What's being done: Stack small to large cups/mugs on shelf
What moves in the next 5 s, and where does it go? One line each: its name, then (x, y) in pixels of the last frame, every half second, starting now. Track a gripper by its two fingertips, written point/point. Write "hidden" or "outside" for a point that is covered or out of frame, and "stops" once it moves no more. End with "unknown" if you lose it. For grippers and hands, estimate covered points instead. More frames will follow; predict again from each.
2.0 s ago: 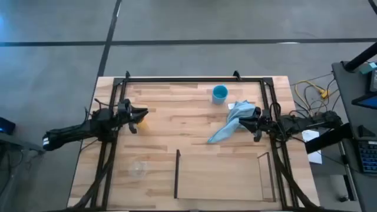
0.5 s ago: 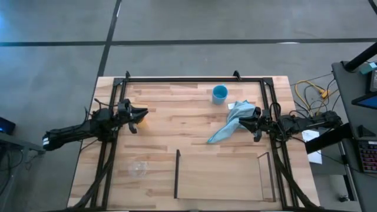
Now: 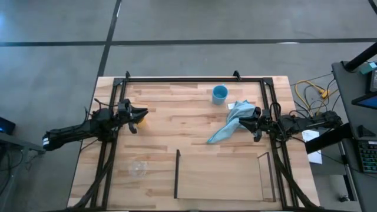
robot's left gripper: (149, 110)/(149, 112) (148, 109)/(148, 111) (143, 101)/(144, 103) (132, 112)/(133, 114) (131, 118)/(132, 120) (132, 143)/(133, 146) (132, 159)/(133, 162) (133, 161)/(134, 164) stops
robot's right gripper: (239, 121)/(239, 119) (239, 120)/(239, 119) (242, 112)/(242, 111) (248, 106)/(248, 105) (242, 112)/(242, 111) (237, 123)/(237, 121) stops

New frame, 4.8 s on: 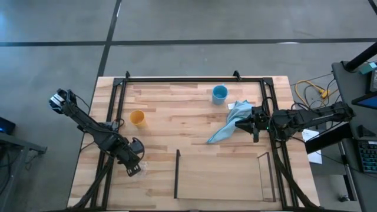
clear plastic cup: (138, 170) (138, 170) (140, 169) (153, 156) (165, 143) (177, 131) (191, 148) (201, 163) (198, 168) (195, 171) (195, 172)
robot's left gripper: (135, 162)/(136, 165) (134, 162)/(135, 164) (135, 165)/(135, 165) (142, 155)/(142, 155) (153, 131)/(153, 131) (167, 122)/(167, 122) (189, 141)/(189, 141) (195, 155)/(195, 155) (192, 161)/(192, 161) (190, 164)/(190, 164) (190, 164)/(190, 164)

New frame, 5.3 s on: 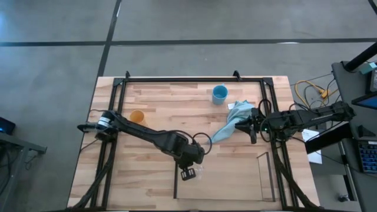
robot's left gripper: (190, 165)/(190, 165) (193, 166)/(193, 166) (195, 166)/(195, 166) (194, 167)/(194, 167) (193, 166)/(193, 166) (193, 166)/(193, 166) (192, 168)/(192, 168) (194, 166)/(194, 169) (195, 166)/(196, 169) (197, 153)/(198, 156) (178, 126)/(180, 128)

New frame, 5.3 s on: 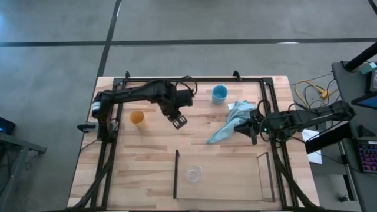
robot's right gripper: (234, 129)/(234, 127) (235, 105)/(236, 103) (228, 101)/(229, 99) (223, 96)/(224, 94) (220, 100)/(221, 98) stops

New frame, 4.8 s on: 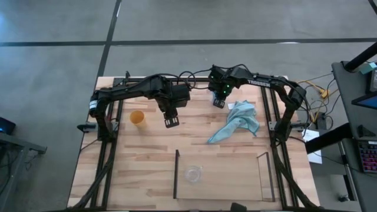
blue mug: (220, 95) (222, 97) (223, 116) (224, 148) (221, 166) (214, 169) stops
robot's right gripper: (217, 98)/(217, 98) (220, 99)/(220, 99) (223, 117)/(223, 116) (226, 150)/(226, 149) (223, 169)/(223, 169) (212, 173)/(212, 173) (210, 173)/(210, 173) (211, 175)/(211, 175) (212, 177)/(212, 174) (207, 182)/(208, 179) (208, 171)/(209, 168)

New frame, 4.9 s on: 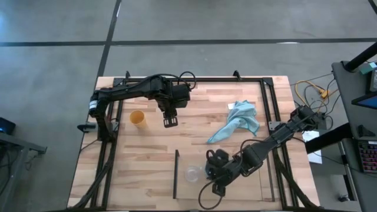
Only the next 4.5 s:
blue mug: (214, 170) (214, 170) (214, 170) (214, 170) (215, 174) (216, 177) stops
robot's left gripper: (173, 111)/(173, 114) (173, 112)/(173, 114) (173, 112)/(173, 115) (173, 112)/(174, 115) (173, 112)/(174, 115) (174, 112)/(174, 115) (174, 112)/(174, 115) (170, 119)/(171, 122) (168, 120)/(169, 124) (152, 123)/(157, 127)
robot's right gripper: (207, 178)/(207, 175) (211, 156)/(211, 156) (213, 151)/(213, 151) (216, 155)/(216, 155) (218, 162)/(218, 162) (222, 170)/(222, 170) (219, 162)/(219, 162) (210, 160)/(210, 160) (208, 155)/(208, 152) (209, 151)/(209, 147)

